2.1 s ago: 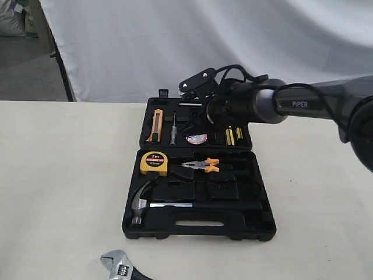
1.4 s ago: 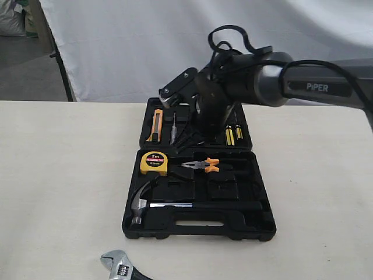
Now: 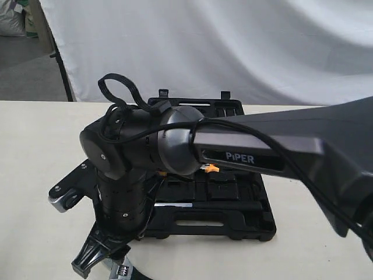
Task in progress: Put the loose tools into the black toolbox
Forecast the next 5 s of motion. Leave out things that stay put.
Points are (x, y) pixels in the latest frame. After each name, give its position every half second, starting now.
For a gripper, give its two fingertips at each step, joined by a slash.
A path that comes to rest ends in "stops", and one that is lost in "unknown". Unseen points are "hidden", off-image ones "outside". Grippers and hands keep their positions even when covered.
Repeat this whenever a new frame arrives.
adjustable wrench with black handle: (127, 271) (127, 271) (124, 278) hidden hidden hidden hidden hidden hidden hidden (163, 241)
robot's right gripper: (114, 261)/(134, 236) outside/(136, 245) outside/(113, 271) outside outside outside outside outside outside outside (111, 242)/(123, 213)

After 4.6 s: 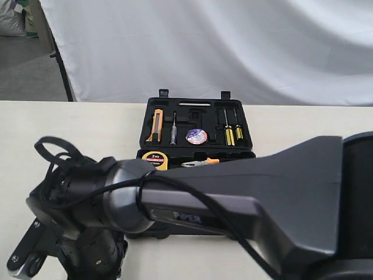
adjustable wrench with black handle: hidden (163, 241) (213, 185) (209, 181) (211, 181) (214, 182) (211, 185) (208, 188) (207, 189) stops
robot's right gripper: outside/(108, 273) (119, 231)/(132, 204) (176, 166)/(188, 149) (170, 181)/(175, 162) (168, 182)/(172, 163) (176, 179)/(181, 161) (172, 183)/(178, 165) (165, 186)/(172, 169) (164, 186)/(172, 169) (162, 170)/(178, 142) (189, 170)/(201, 141)

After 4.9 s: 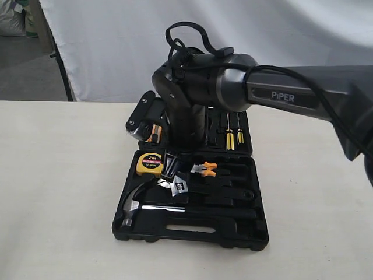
robot's right gripper: (182, 170)/(196, 140) (200, 192)/(209, 164) (201, 186)/(201, 185) (195, 188)/(195, 188) (186, 181)/(187, 181) (175, 178)/(175, 178) (181, 171)/(181, 171) (190, 128)/(190, 128) (187, 190)/(187, 190) (188, 158)/(188, 158) (201, 109)/(201, 109)

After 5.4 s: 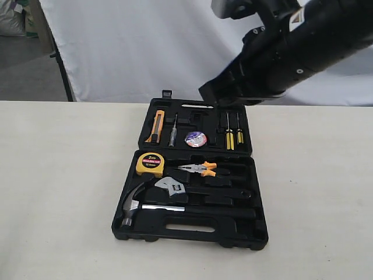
robot's right gripper: (223, 98)/(223, 98) (261, 153)/(261, 153) (343, 198)/(343, 198) (353, 195)/(353, 195) outside outside outside outside stops

